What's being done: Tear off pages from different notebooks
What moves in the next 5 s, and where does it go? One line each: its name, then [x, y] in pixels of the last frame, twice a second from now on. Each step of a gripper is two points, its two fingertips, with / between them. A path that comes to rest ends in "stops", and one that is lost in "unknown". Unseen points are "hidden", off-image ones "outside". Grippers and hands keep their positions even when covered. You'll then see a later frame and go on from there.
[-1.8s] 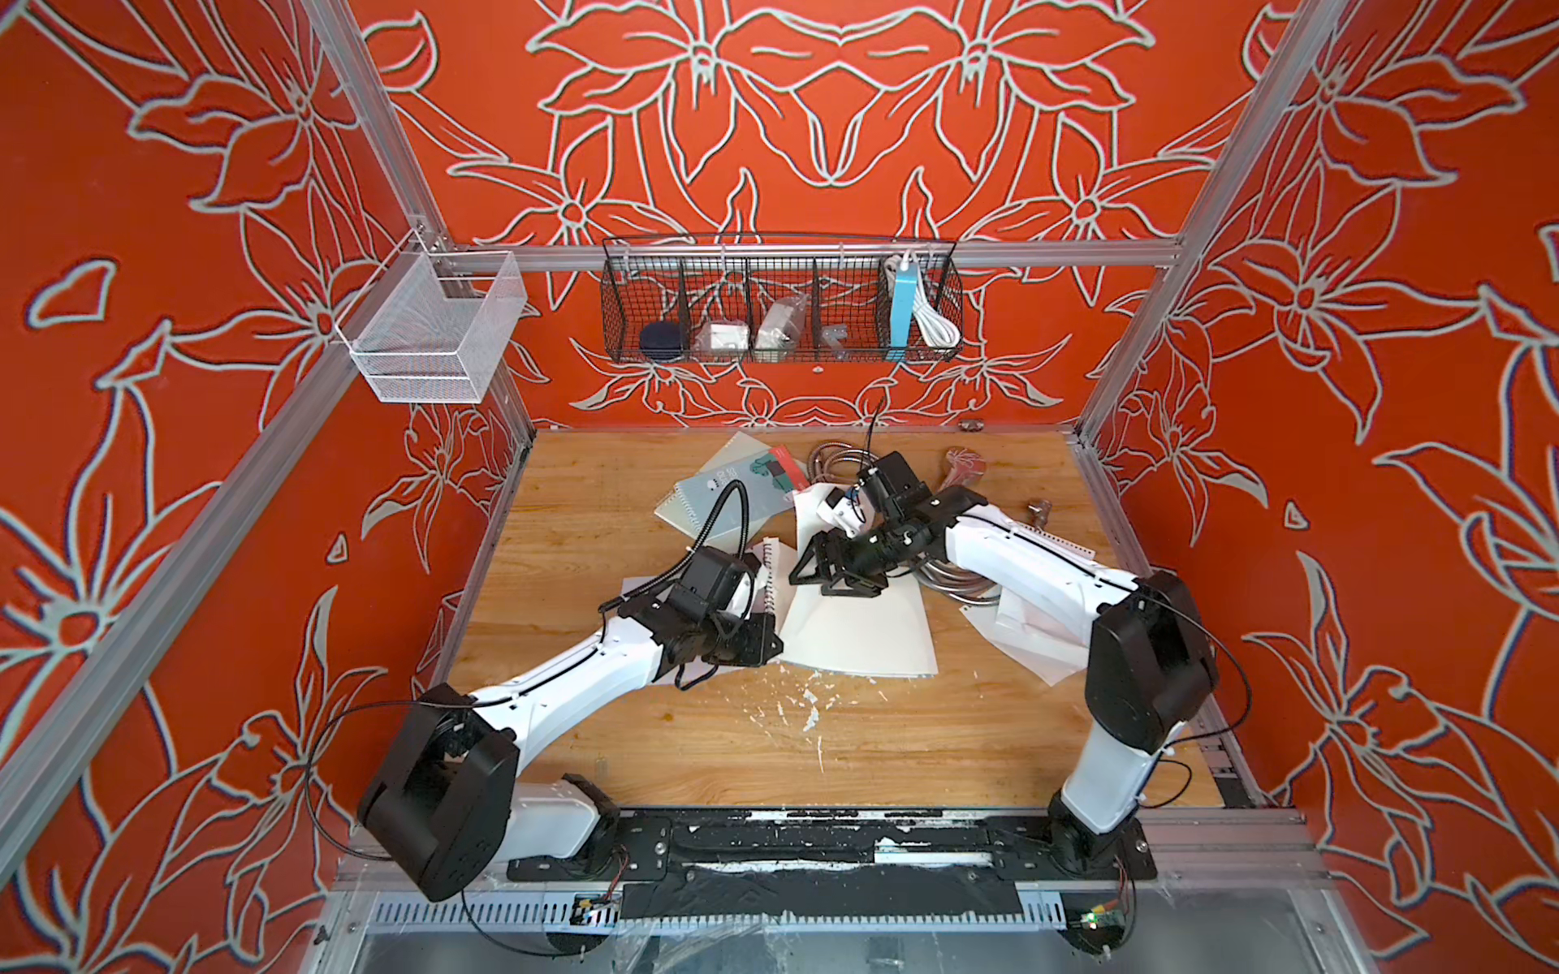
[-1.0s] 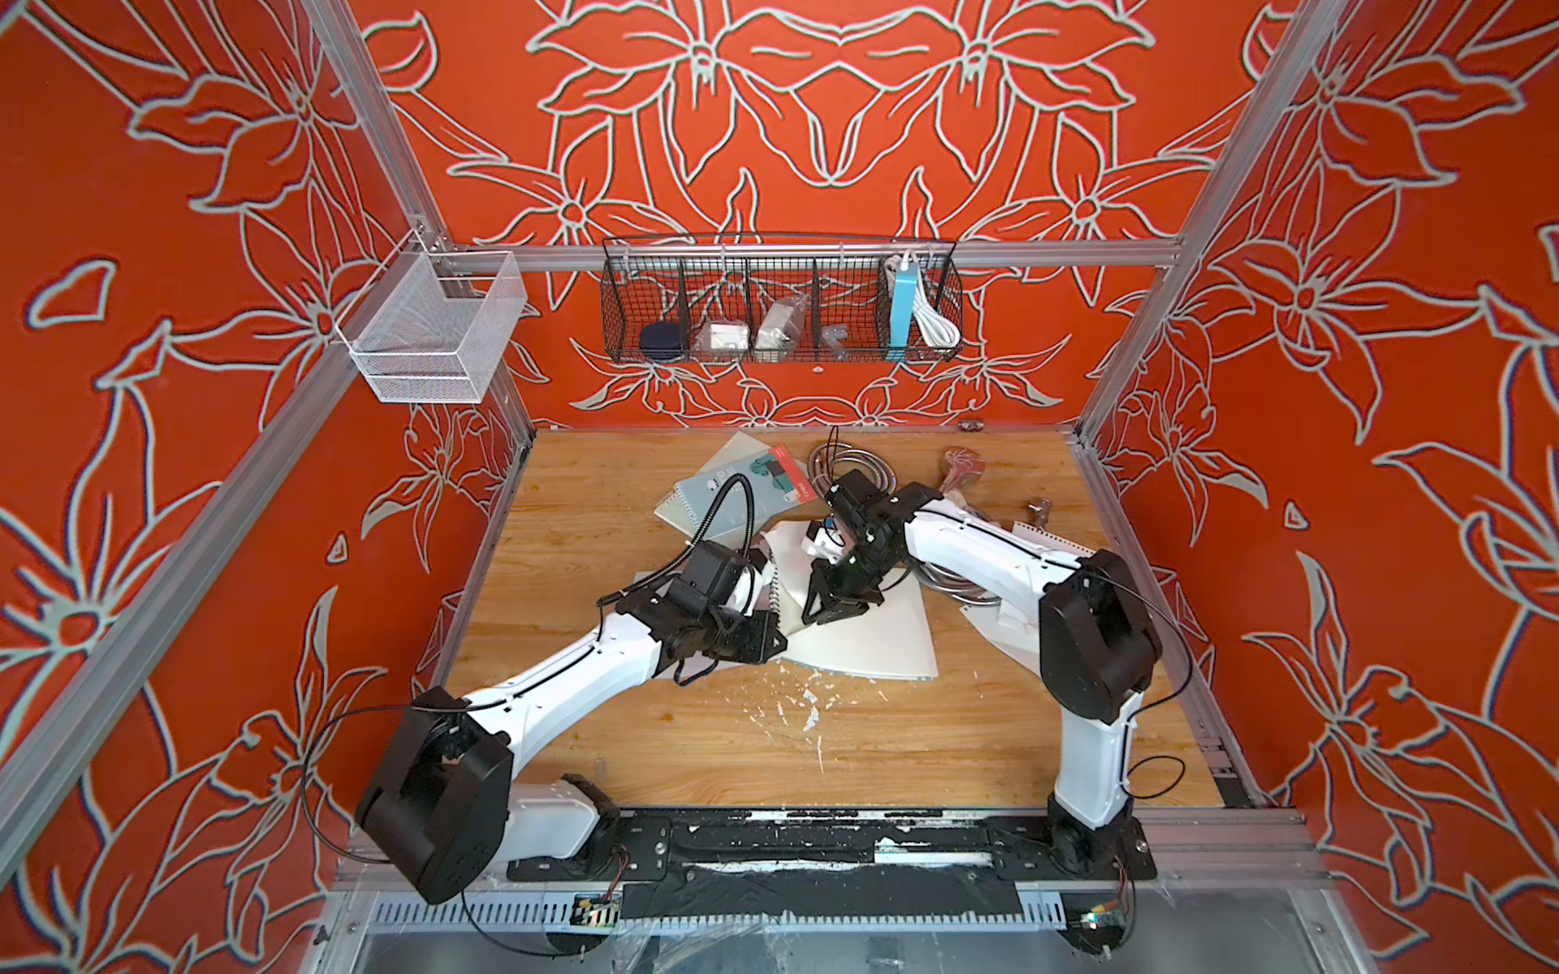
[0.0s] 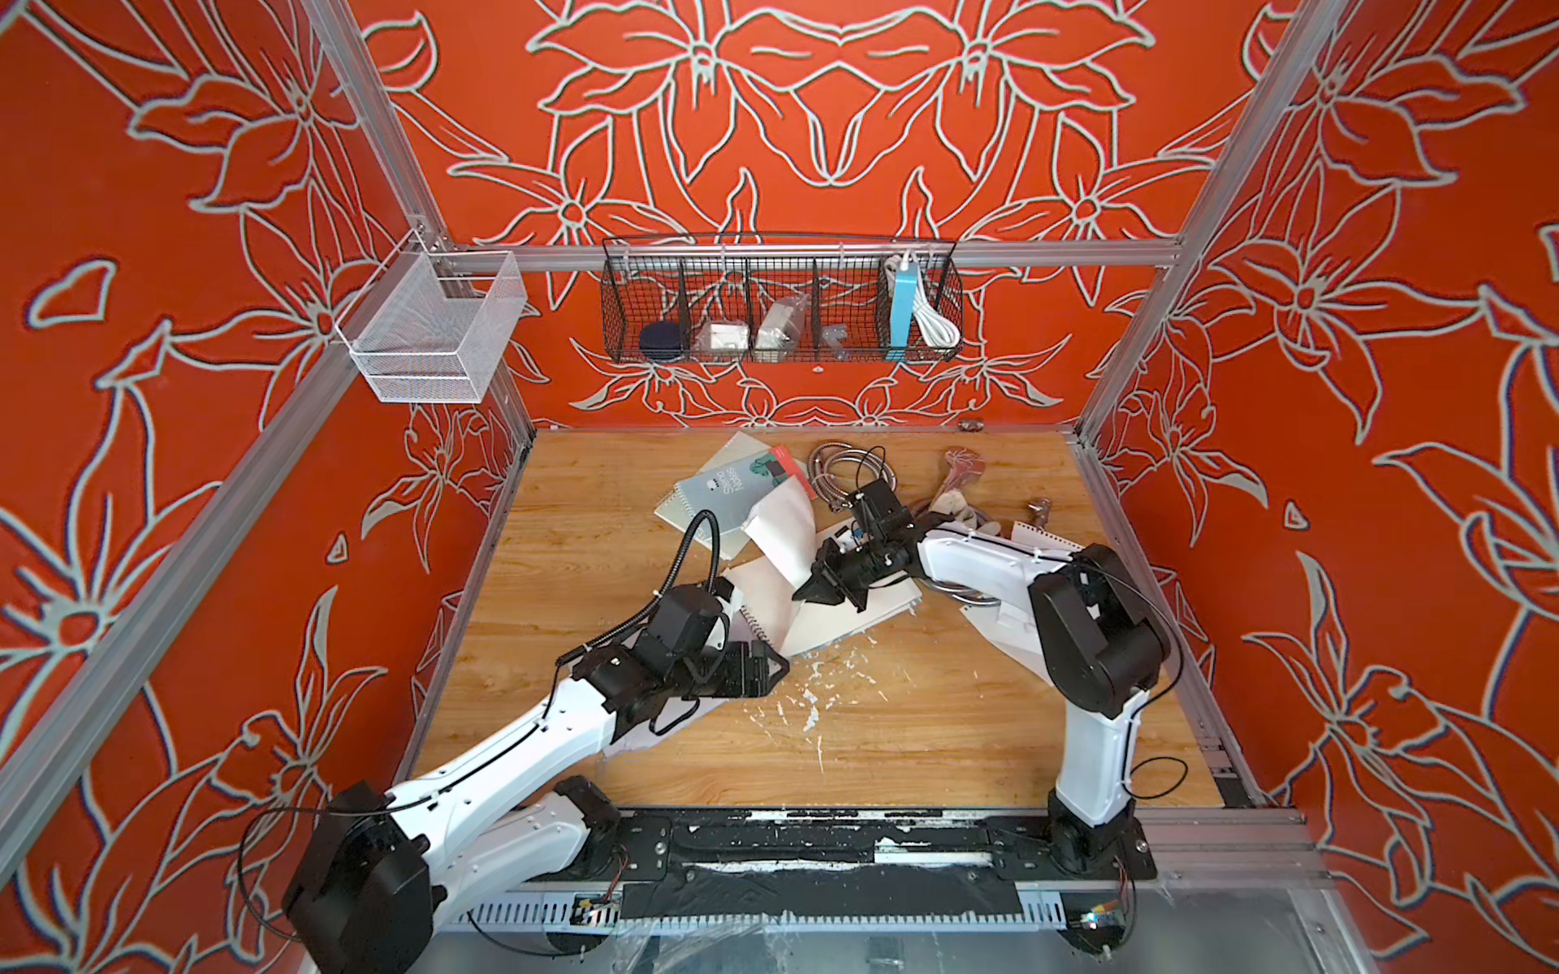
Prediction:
spiral notebook with fruit cover: [750, 633] [755, 592] [755, 584] [760, 592] [782, 589] [774, 618] [771, 637] [777, 626] [786, 613] [799, 643] [814, 674]
cream notebook page: [782, 533] [796, 497] [804, 494] [809, 502] [806, 509] [797, 535] [792, 550] [787, 537] [779, 523] [783, 551] [804, 572]
left gripper: [779, 682]/[789, 665] [809, 682]/[816, 665] [818, 650]/[828, 626] [814, 628]/[821, 599] [806, 633]/[811, 604] [790, 657]/[797, 636] [782, 672]/[792, 655] [778, 663]/[791, 641] [764, 640]/[779, 611] [728, 574]/[734, 548] [761, 564]/[770, 540]
right gripper: [792, 594]/[801, 601] [784, 550]/[792, 558] [782, 545]/[792, 553] [789, 558]/[799, 565] [792, 572]/[799, 580] [798, 595]/[805, 602] [800, 609]/[809, 616] [796, 598]/[806, 605] [794, 586]/[803, 593] [810, 615]/[817, 620] [833, 640]/[840, 647]

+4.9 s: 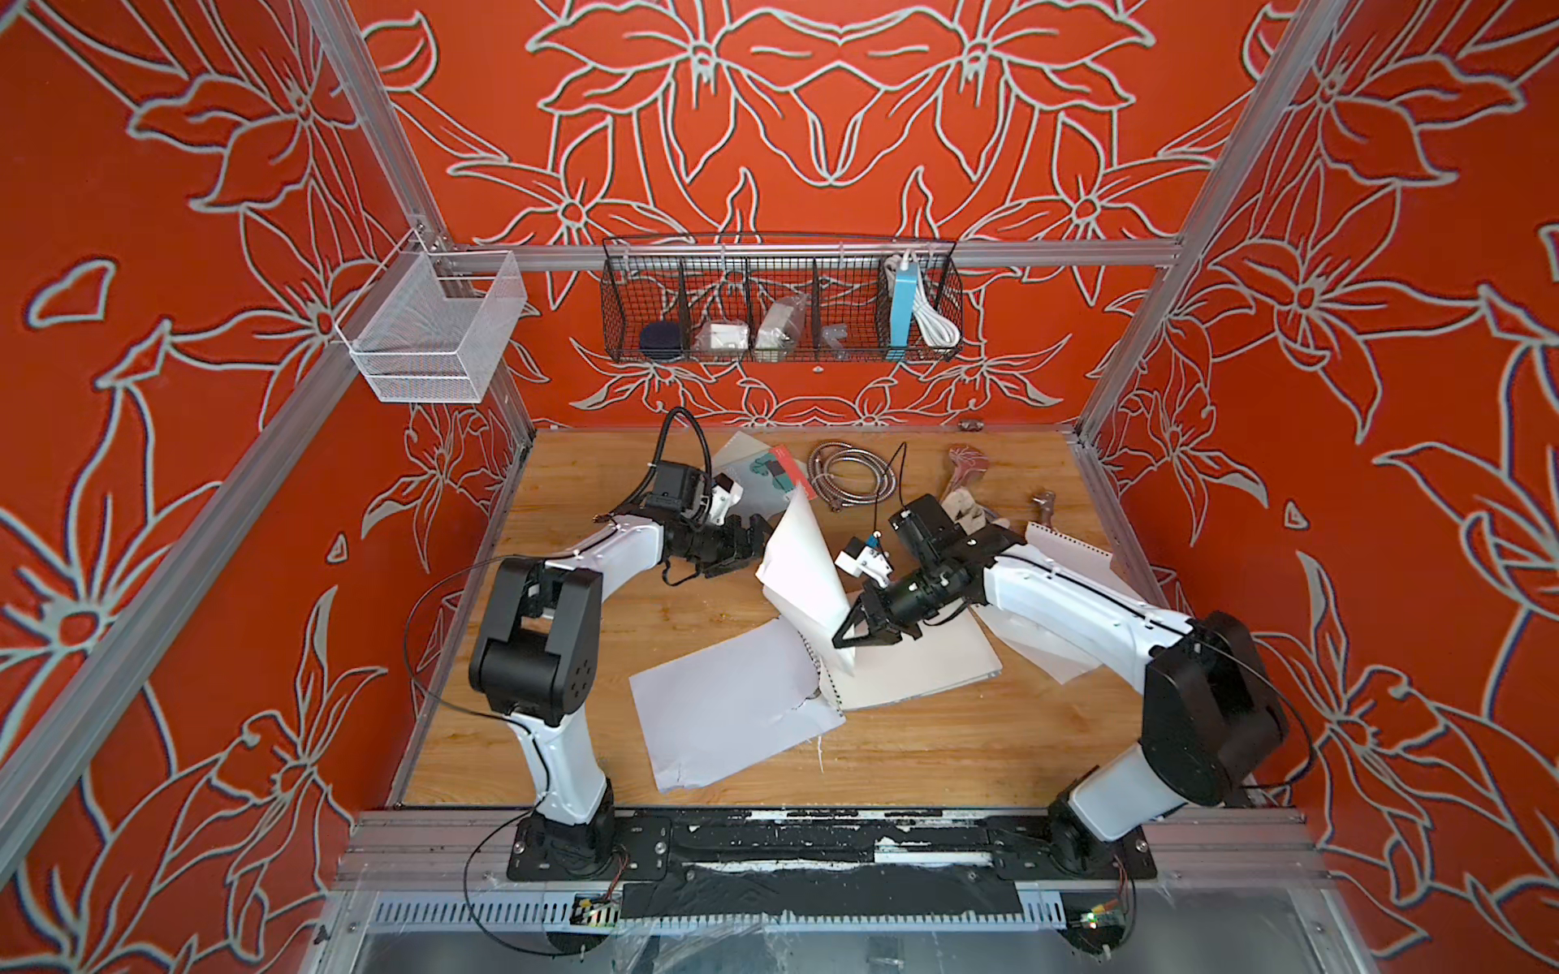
cream notebook page: [804, 572] [815, 573] [830, 572] [835, 568] [840, 569] [839, 571] [832, 588] [822, 602] [821, 604] [838, 598] [860, 607]
left gripper: [760, 558]/[770, 531] [775, 590]/[784, 577] [790, 599]/[803, 586] [783, 601]/[797, 585] [788, 614]/[801, 592] [782, 623]/[796, 601] [767, 620]/[782, 601] [755, 620]/[768, 604] [752, 613]/[763, 599] [761, 601]/[771, 586] [765, 604]/[776, 589]
right gripper: [833, 640]/[840, 648] [838, 636]/[845, 643] [849, 634]/[855, 641] [856, 636]/[861, 643] [861, 637]/[867, 644] [868, 641]/[875, 648] [871, 644]/[876, 649] [854, 626]/[863, 632] [821, 608]/[837, 616] [802, 616]/[819, 624] [799, 608]/[815, 619]

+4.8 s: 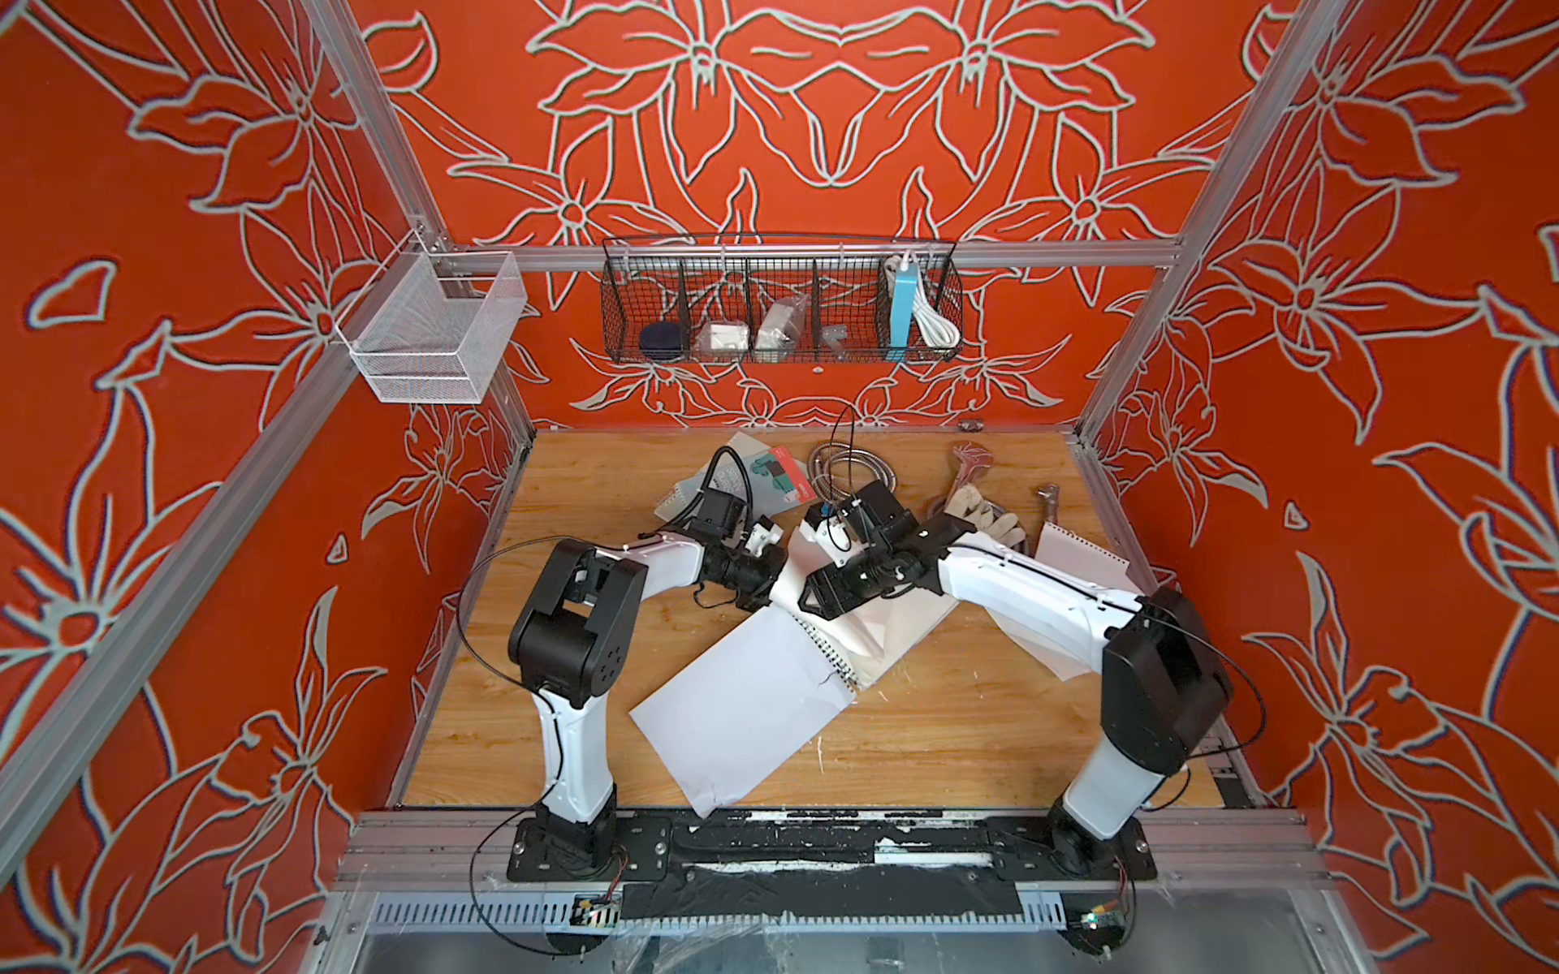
spiral notebook with fruit cover: [796, 657] [796, 655] [799, 655] [801, 655] [782, 656] [754, 647] [737, 637] [738, 631] [751, 637] [751, 644] [749, 650]
cream notebook page: [850, 601] [874, 616] [879, 620] [881, 621] [911, 642] [939, 630] [999, 554] [1062, 572] [1012, 562] [991, 556] [977, 552]
left gripper: [763, 604]/[775, 589] [769, 604]/[779, 589] [774, 603]/[785, 588] [779, 602]/[791, 587] [779, 591]/[791, 582] [748, 584]/[761, 575] [729, 578]/[743, 570] [735, 573]/[749, 568] [736, 579]/[750, 574] [696, 595]/[718, 581] [651, 613]/[680, 589]
right gripper: [799, 606]/[816, 616] [799, 611]/[814, 622] [805, 609]/[819, 621] [813, 607]/[825, 619] [857, 620]/[869, 630] [909, 601]/[921, 608] [1016, 556]/[1028, 563] [1057, 559]/[1071, 568] [992, 564]/[1005, 574] [923, 588]/[943, 601] [856, 614]/[884, 630]

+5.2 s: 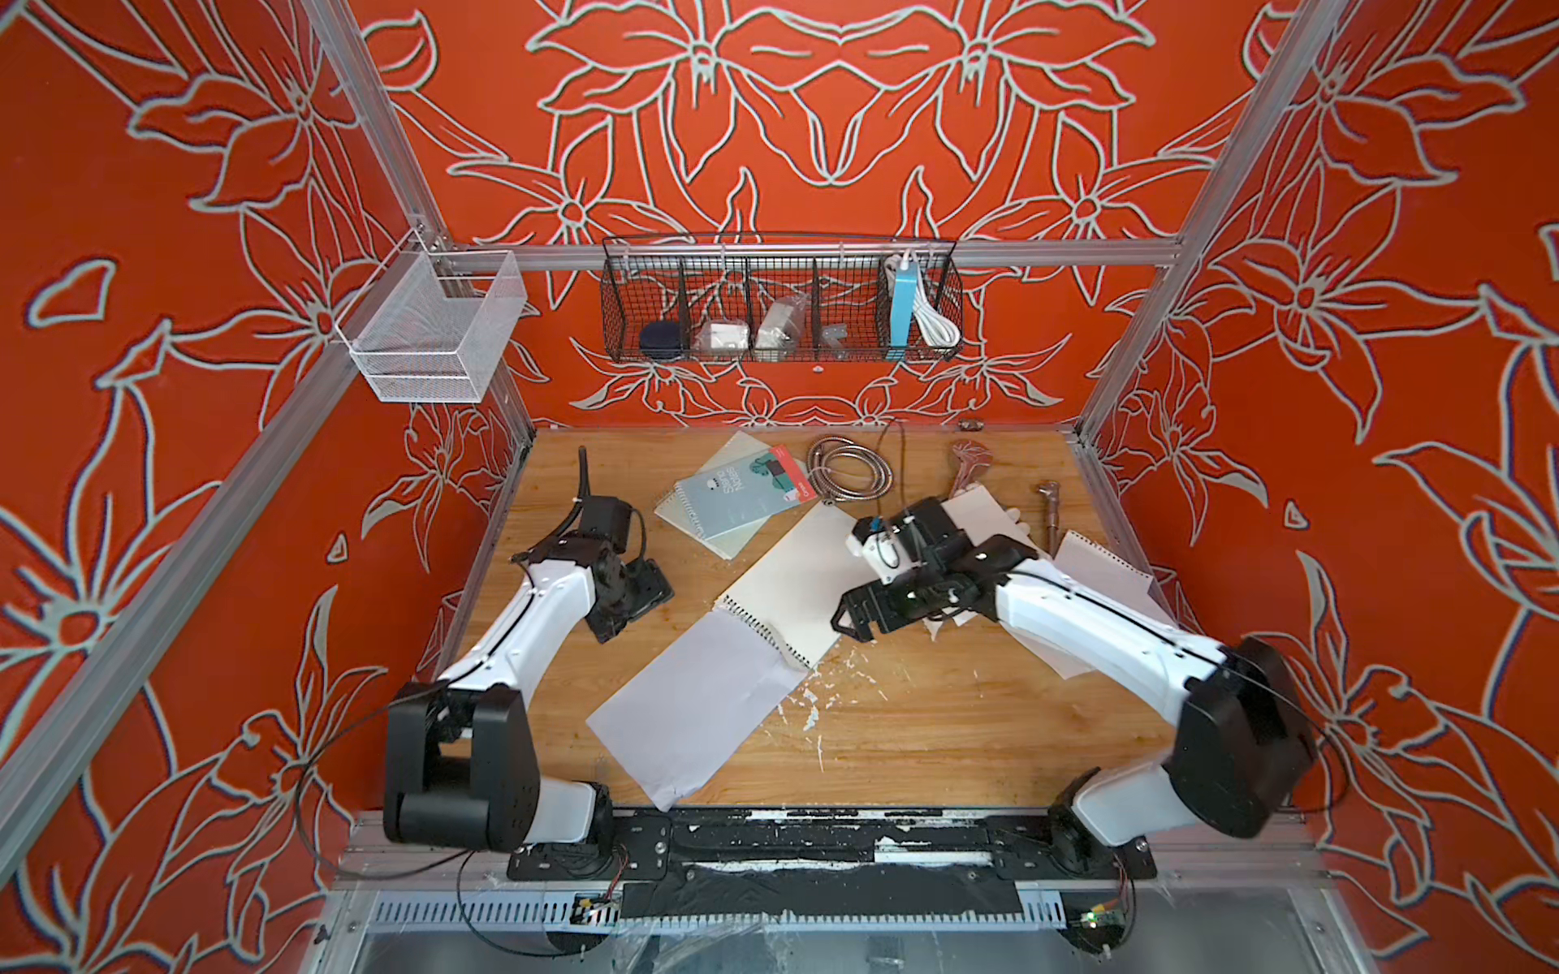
spiral notebook with fruit cover: [748, 653] [751, 652] [753, 651] [754, 650] [750, 650] [743, 638] [743, 638] [737, 617] [734, 604] stops
left gripper: [636, 618]/[667, 592] [640, 671]/[670, 641] [643, 723]/[673, 691] [641, 755]/[669, 728] [631, 755]/[655, 745] [609, 633]/[633, 628] [599, 611]/[621, 604] [592, 645]/[613, 633] [582, 694]/[603, 683] [574, 733]/[596, 731] [574, 693]/[599, 693]
right gripper: [833, 623]/[865, 640] [819, 634]/[850, 649] [805, 644]/[835, 657] [798, 642]/[828, 655] [801, 623]/[833, 638] [794, 628]/[816, 640] [750, 738]/[775, 743] [711, 650]/[734, 650] [695, 590]/[720, 591] [723, 584]/[757, 593] [761, 587]/[800, 597]

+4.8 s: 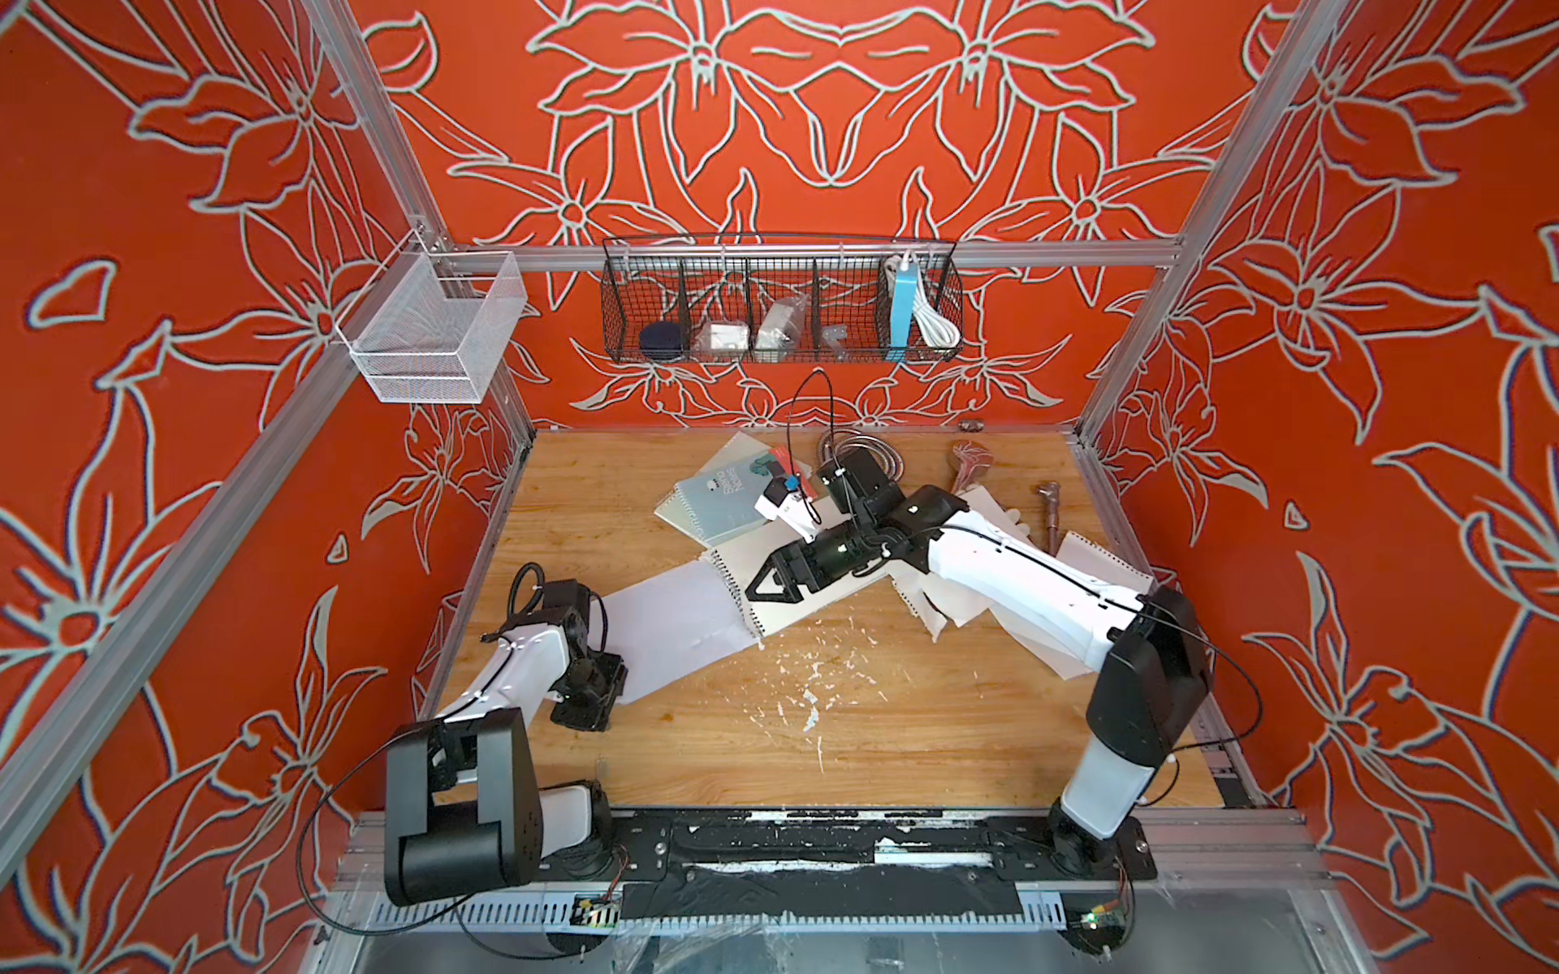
spiral notebook with fruit cover: [736, 604] [730, 598] [727, 595] [728, 598] [730, 600] [731, 601] [731, 601] [730, 600] [727, 592] [738, 581] [758, 567]
left gripper: [572, 726]/[599, 728] [575, 645]/[598, 640] [575, 612]/[595, 604] [570, 652]/[592, 647] [566, 692]/[589, 690] [561, 725]/[585, 726] [559, 744]/[584, 746] [563, 740]/[590, 740] [554, 700]/[577, 700] [614, 644]/[633, 640] [719, 577]/[735, 567]
right gripper: [748, 592]/[789, 601] [780, 581]/[817, 589] [802, 576]/[836, 583] [809, 578]/[842, 585] stops

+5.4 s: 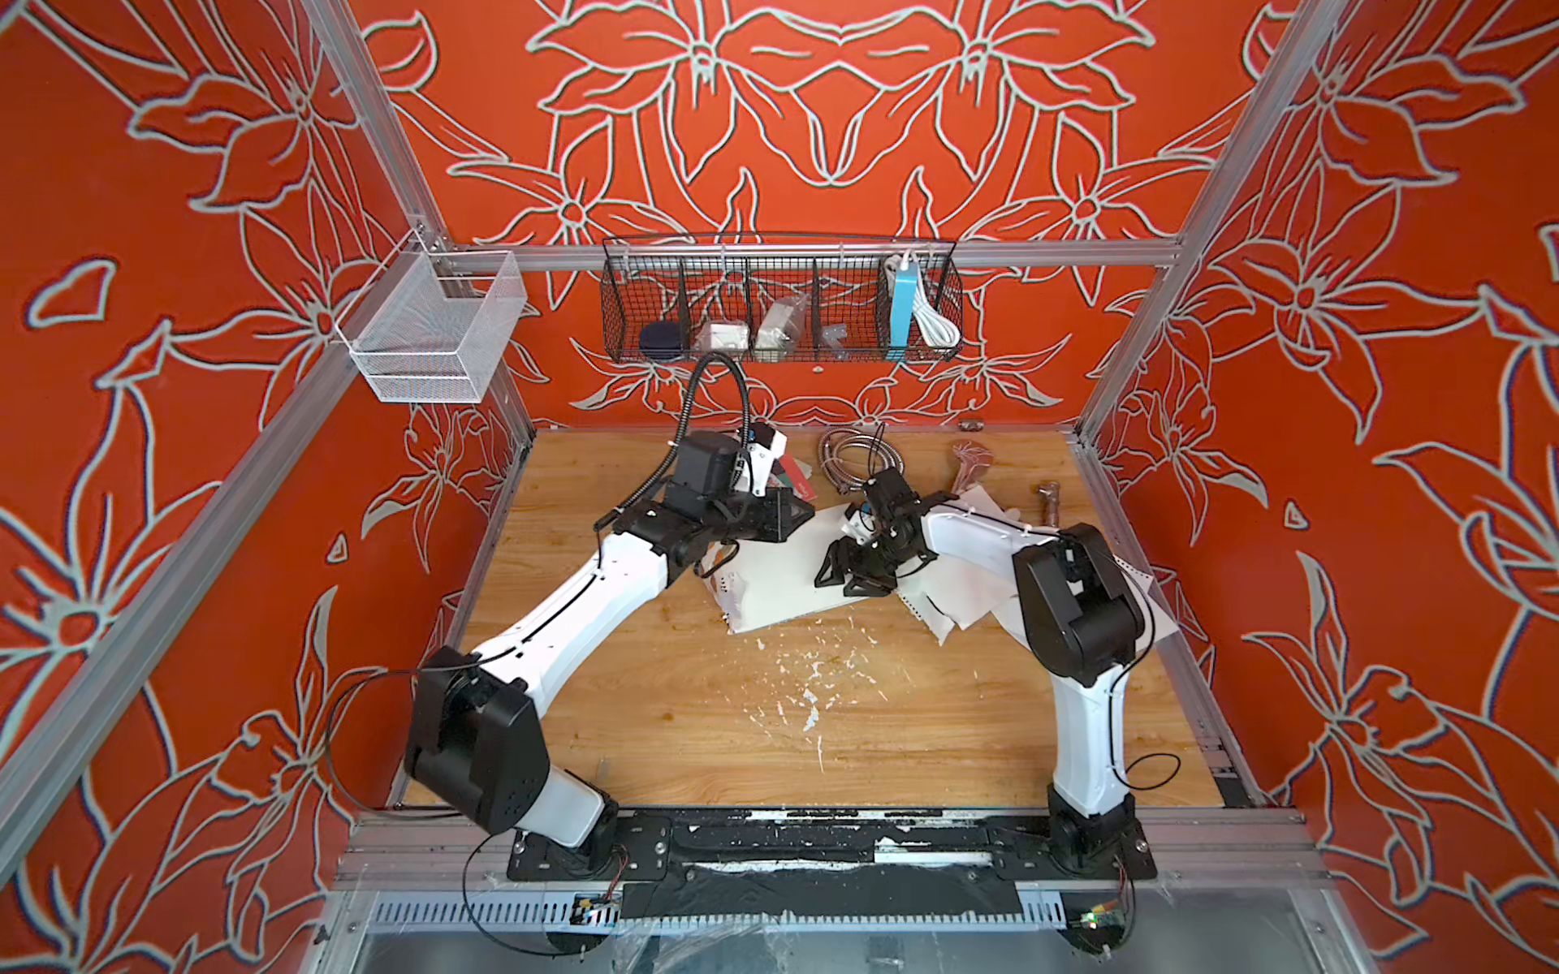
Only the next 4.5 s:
spiral notebook with fruit cover: [775, 555] [777, 555] [777, 555] [775, 555] [773, 555] [770, 555] [783, 567] [802, 578] [815, 583] [816, 582]
left gripper: [804, 524]/[816, 509] [841, 525]/[853, 508] [785, 520]/[807, 512] [744, 536]/[770, 524] [711, 558]/[740, 537] [679, 580]/[710, 550] [678, 586]/[708, 557] [696, 598]/[726, 572] [684, 577]/[711, 555] [646, 533]/[670, 514]
right gripper: [814, 582]/[848, 594] [860, 536]/[879, 553] [854, 547]/[882, 564] [822, 548]/[851, 562] [787, 541]/[813, 552] [752, 535]/[775, 543] [784, 543]/[802, 556] [823, 572]/[833, 592] [902, 579]/[905, 604] [987, 560]/[987, 587]

